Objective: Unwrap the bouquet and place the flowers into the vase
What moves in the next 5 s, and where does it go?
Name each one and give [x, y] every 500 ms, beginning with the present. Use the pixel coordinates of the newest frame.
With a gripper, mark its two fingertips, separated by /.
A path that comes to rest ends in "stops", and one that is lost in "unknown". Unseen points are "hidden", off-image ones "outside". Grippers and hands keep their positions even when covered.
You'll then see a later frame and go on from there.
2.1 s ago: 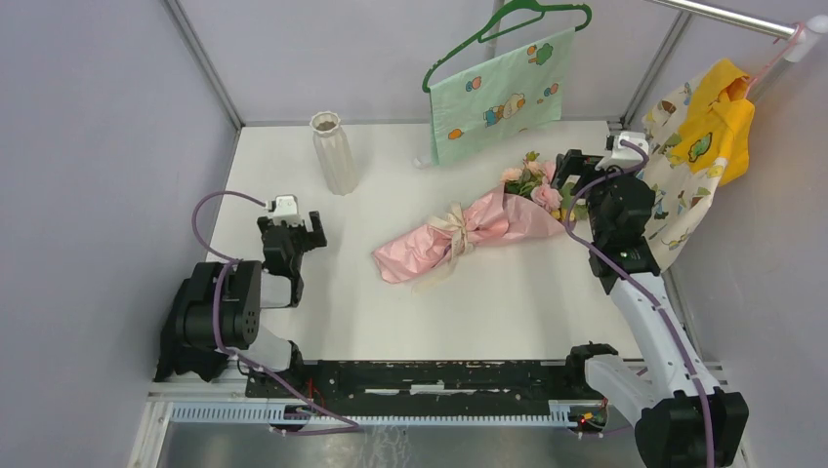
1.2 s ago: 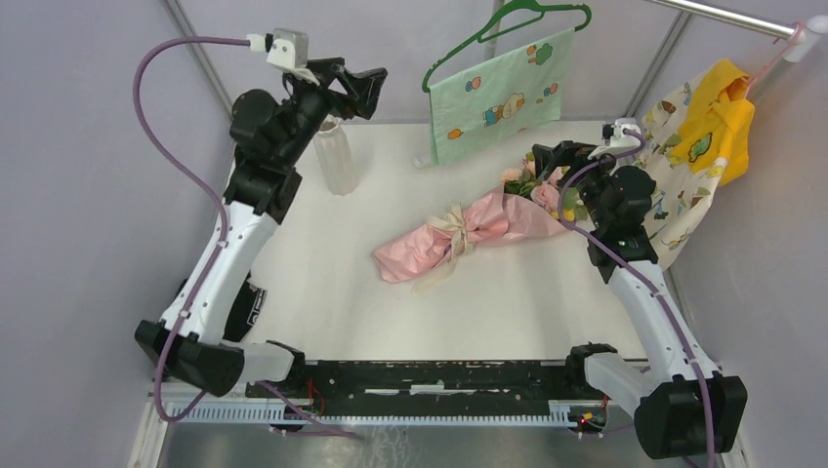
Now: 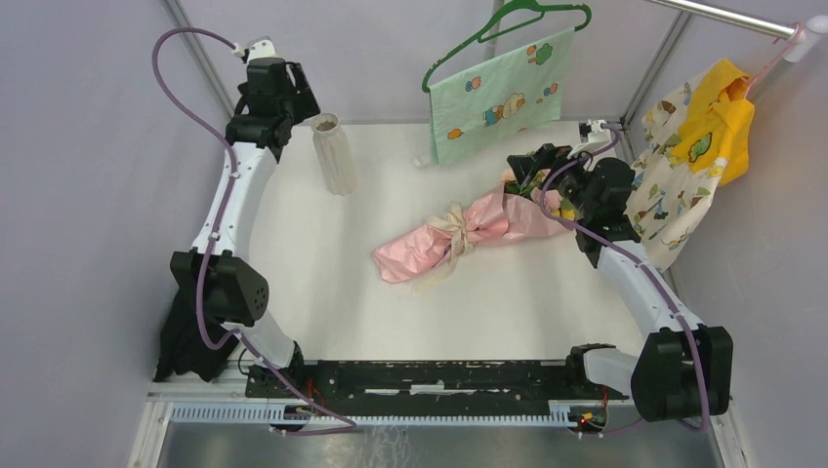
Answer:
white ribbed vase: [334, 154] [334, 154] [334, 154] [334, 154] [334, 154] [335, 156] [334, 158] [331, 165] [333, 180] [334, 197] [333, 209]
robot's left gripper: [279, 113]/[310, 101] [296, 115]/[320, 105] [303, 130]/[323, 121] [309, 130]/[318, 126] [314, 127]/[317, 126] [313, 130]/[317, 129] [313, 136]/[316, 135] [312, 141]/[315, 139] [311, 157]/[314, 155] [312, 184]/[315, 183] [311, 198]/[314, 196]
robot's right gripper: [510, 157]/[540, 153] [507, 162]/[535, 159] [505, 164]/[534, 161] [504, 166]/[531, 164] [503, 168]/[530, 166] [501, 168]/[528, 167] [501, 169]/[527, 168] [500, 169]/[526, 169] [498, 171]/[523, 170] [495, 172]/[520, 172] [491, 172]/[516, 170]

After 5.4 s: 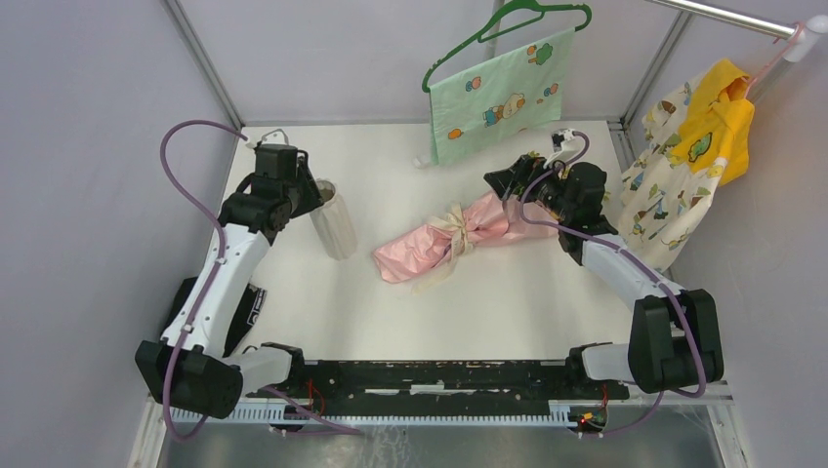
pink wrapped flower bouquet: [492, 222] [492, 222] [492, 222] [492, 222] [492, 222] [492, 222] [497, 222] [504, 221] stops
cream ribbon: [450, 237] [450, 237] [450, 237] [450, 237] [450, 237] [452, 234] [461, 225] [480, 217] [504, 213] [529, 234] [534, 263]
robot's left gripper: [301, 202]/[317, 196] [279, 180]/[303, 169] [328, 146]/[351, 141] [411, 213]/[430, 216] [415, 234]/[422, 235] [418, 241]/[421, 241] [415, 247]/[415, 247] [424, 242]/[424, 242] [428, 239]/[428, 239] [424, 237]/[431, 238] [443, 209]/[468, 210]
robot's right gripper: [486, 175]/[511, 172] [484, 179]/[510, 175] [457, 230]/[478, 222] [451, 252]/[467, 247] [448, 251]/[461, 246] [448, 246]/[449, 245] [461, 221]/[461, 221] [501, 172]/[501, 172] [554, 166]/[554, 166] [591, 191]/[603, 188] [534, 209]/[565, 204]

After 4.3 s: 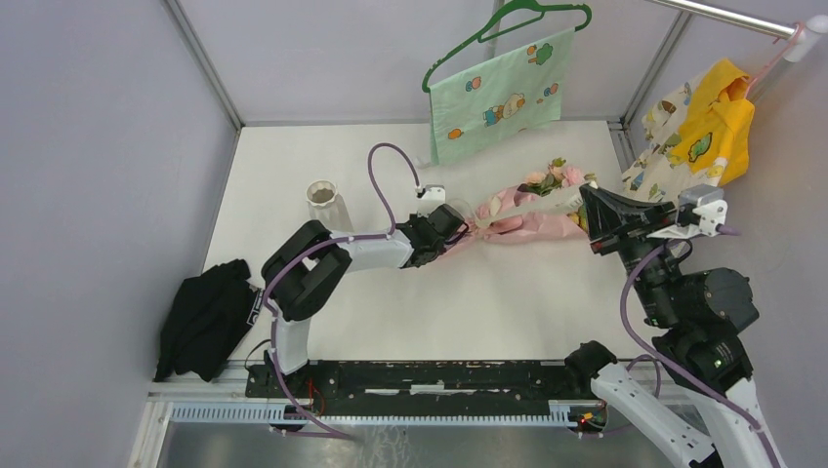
pink wrapped flower bouquet: [508, 220] [508, 219] [508, 219] [508, 219] [508, 219] [508, 219] [508, 219] [507, 219] [494, 223] stops
cream ribbon: [523, 212] [536, 264] [531, 263] [524, 258] [509, 250] [504, 249] [503, 250] [502, 251] [506, 249] stops
robot's left gripper: [428, 238]/[429, 238] [434, 219]/[455, 220] [450, 205]/[470, 205] [461, 191]/[461, 191] [431, 122]/[432, 122] [397, 139]/[427, 133] [424, 168]/[427, 167] [437, 205]/[438, 205] [456, 244]/[456, 244] [444, 255]/[444, 255] [469, 235]/[469, 235]
robot's right gripper: [582, 181]/[584, 180] [554, 200]/[586, 195] [527, 212]/[556, 206] [514, 222]/[541, 216] [487, 257]/[509, 249] [475, 252]/[494, 246] [484, 232]/[505, 227] [522, 248]/[543, 247] [523, 238]/[543, 238] [519, 208]/[539, 209] [504, 250]/[519, 248]

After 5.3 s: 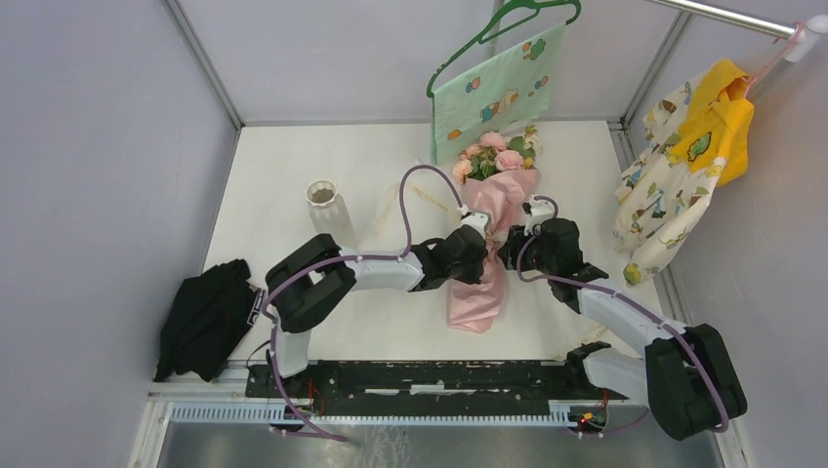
pink wrapped flower bouquet: [490, 224] [492, 219] [491, 216] [491, 214] [501, 211] [521, 208] [532, 202] [538, 193] [532, 212] stops
robot's left gripper: [481, 270]/[481, 270] [477, 264]/[477, 264] [479, 263]/[479, 263] [478, 260]/[478, 260] [481, 259]/[481, 259] [485, 259]/[485, 259] [489, 256]/[489, 256] [490, 252]/[490, 252] [481, 261]/[481, 261] [481, 250]/[481, 250] [491, 235]/[491, 235]
robot's right gripper: [497, 251]/[510, 249] [493, 246]/[503, 244] [490, 232]/[498, 231] [489, 227]/[491, 227] [499, 225]/[499, 225] [511, 225]/[511, 225] [519, 219]/[519, 219] [510, 213]/[510, 213] [517, 224]/[517, 224] stops

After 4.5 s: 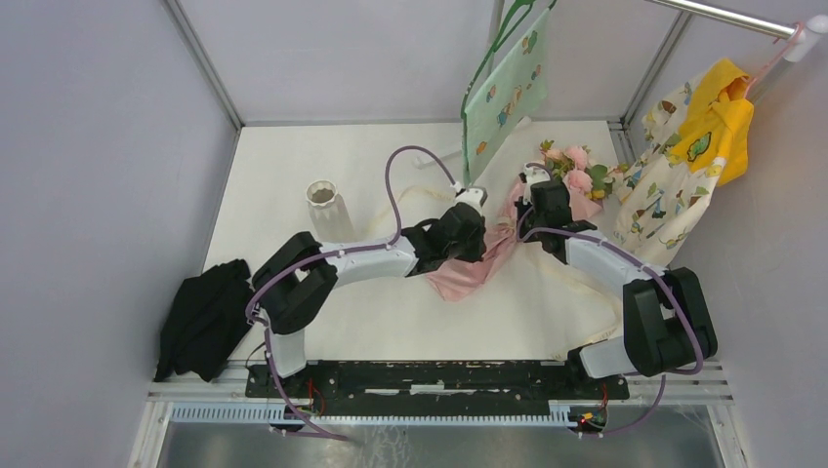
pink wrapped flower bouquet: [529, 215] [529, 215] [528, 215] [530, 213] [536, 213] [541, 217] [541, 217] [541, 216] [545, 218] stops
cream ribbon: [519, 242] [519, 242] [519, 242] [520, 242] [524, 244] [528, 247] [528, 247] [528, 247] [531, 248] stops
robot's left gripper: [484, 247]/[484, 247] [491, 235]/[491, 235] [487, 230]/[487, 230] [485, 232]/[485, 232] [484, 233]/[484, 233] [480, 236]/[480, 236] [494, 237]/[494, 237] [505, 254]/[505, 254] stops
robot's right gripper: [520, 227]/[520, 227] [513, 229]/[519, 228] [508, 232]/[513, 232] [510, 234]/[510, 234] [529, 227]/[529, 227] [528, 228]/[534, 228] [528, 236]/[533, 236] [529, 238]/[529, 238] [533, 232]/[533, 232] [534, 228]/[534, 228] [533, 209]/[533, 209]

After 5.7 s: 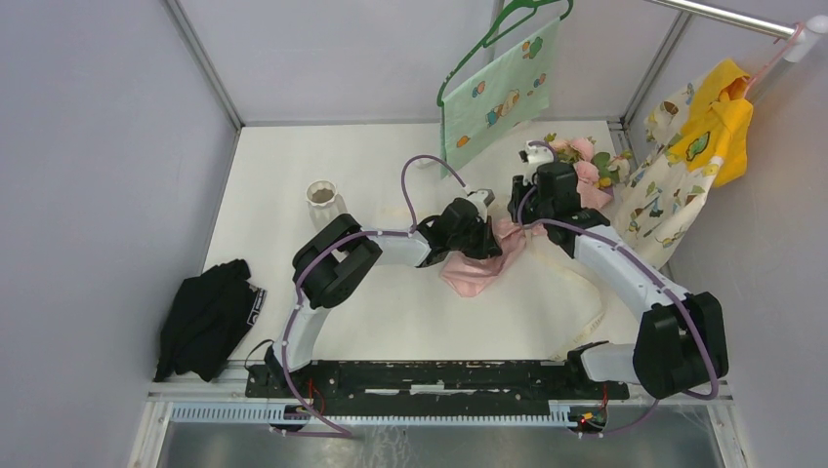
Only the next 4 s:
pink wrapped flower bouquet: [543, 207] [543, 208] [543, 208] [543, 208] [543, 208] [551, 201] [551, 216] [552, 226] [550, 227]
cream ribbon: [538, 255] [538, 255] [538, 255] [538, 255] [538, 255] [542, 253] [551, 266] [556, 275] [556, 275]
robot's left gripper: [501, 252]/[501, 252] [501, 252]/[501, 252] [501, 252]/[501, 252] [500, 252]/[500, 252] [499, 253]/[499, 253] [504, 248]/[504, 248] [500, 239]/[502, 239] [507, 227]/[513, 231] [520, 232]/[524, 236]
robot's right gripper: [509, 206]/[516, 205] [512, 235]/[518, 233] [515, 239]/[526, 237] [522, 219]/[532, 218] [527, 222]/[527, 222] [533, 212]/[533, 212] [539, 224]/[539, 224] [542, 249]/[542, 249] [535, 249]/[535, 249]

